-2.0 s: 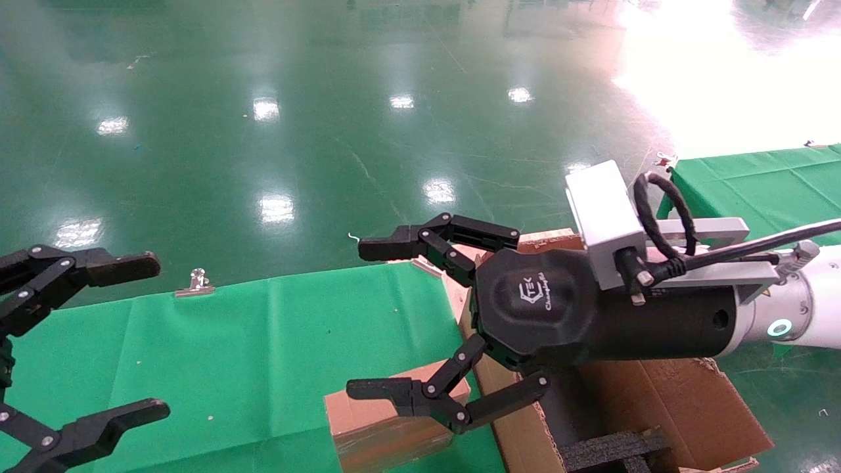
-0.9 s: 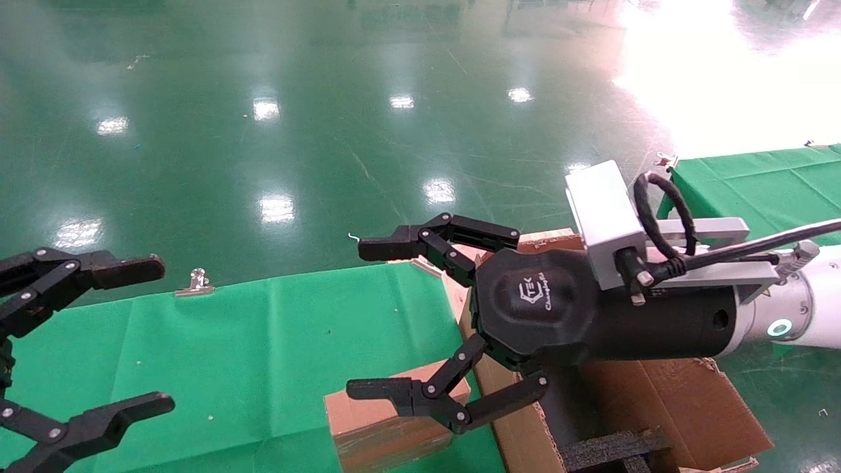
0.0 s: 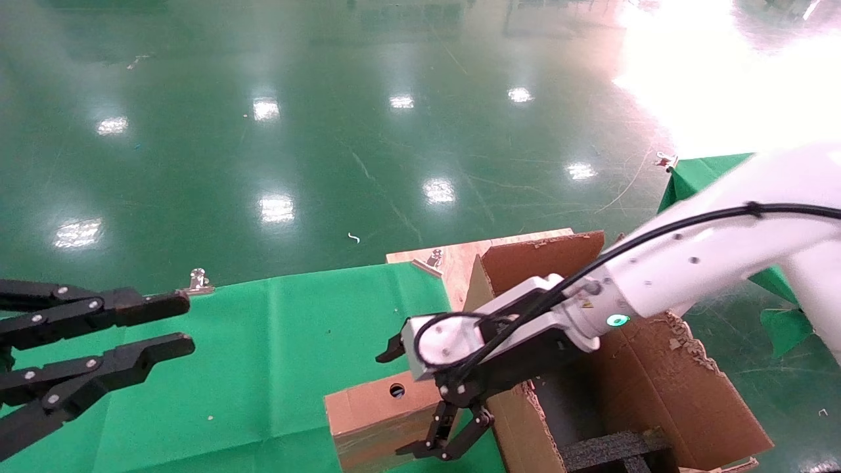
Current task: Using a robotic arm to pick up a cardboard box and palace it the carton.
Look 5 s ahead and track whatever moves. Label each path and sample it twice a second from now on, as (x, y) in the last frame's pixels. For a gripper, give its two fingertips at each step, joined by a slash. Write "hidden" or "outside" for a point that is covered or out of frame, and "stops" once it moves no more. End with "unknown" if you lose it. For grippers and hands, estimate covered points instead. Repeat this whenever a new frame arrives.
small brown cardboard box: (397, 419) (397, 419) (397, 419) (395, 424) (392, 411) (384, 326) (377, 240) (449, 199) (568, 212) (611, 233) (631, 253)
robot's left gripper: (90, 367)/(87, 321) (93, 348)/(92, 336) (93, 348)/(91, 336) (89, 370)/(85, 318) (74, 404)/(68, 298) (60, 422)/(55, 289) stops
robot's right gripper: (397, 446)/(379, 372) (415, 441)/(388, 378) (419, 445)/(390, 386) (413, 441)/(389, 392) (403, 430)/(391, 402) (384, 333)/(376, 313) (380, 207)/(373, 184) (444, 187)/(438, 166) (575, 196)/(572, 175) (621, 227)/(618, 207) (626, 233)/(625, 214)

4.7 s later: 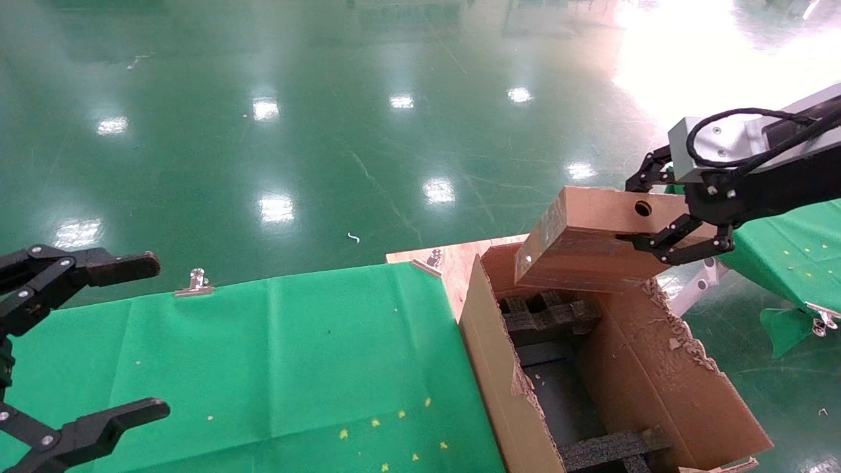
small brown cardboard box: (608, 239) (646, 263) (684, 287) (689, 300) (686, 309) (678, 321) (668, 334) (664, 342) (654, 356) (647, 367) (641, 374)
robot's right gripper: (620, 230)/(617, 210) (640, 238)/(643, 221) (682, 255)/(694, 245) (698, 270)/(714, 265) (689, 276)/(705, 272) (672, 292)/(687, 289) (669, 303)/(683, 299) (666, 312)/(680, 308) (657, 329)/(670, 325) (649, 347)/(661, 344) (643, 362)/(654, 358)

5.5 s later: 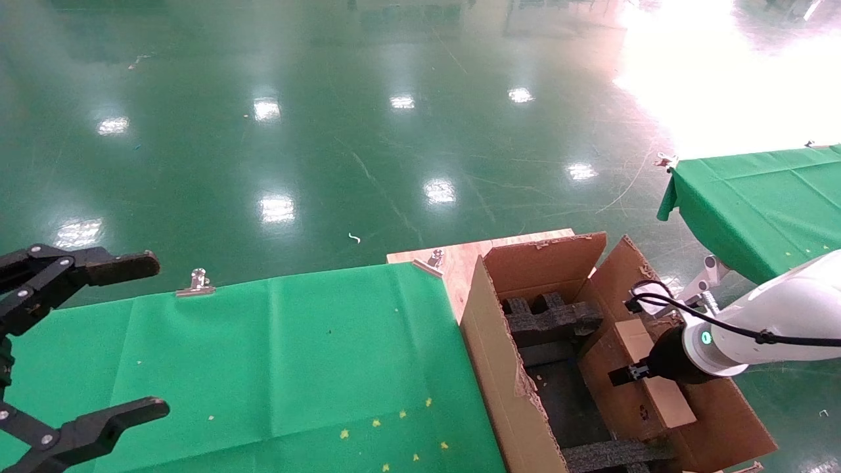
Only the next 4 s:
small brown cardboard box: (635, 381) (631, 384) (629, 383) (618, 381) (604, 382) stops
robot's right gripper: (637, 374)/(647, 370) (632, 377)/(642, 373) (629, 376)/(641, 371) (619, 367)/(645, 357) (595, 318)/(634, 304) (522, 218)/(566, 205) (489, 191)/(534, 177) (451, 234)/(491, 213) (399, 289)/(430, 251)

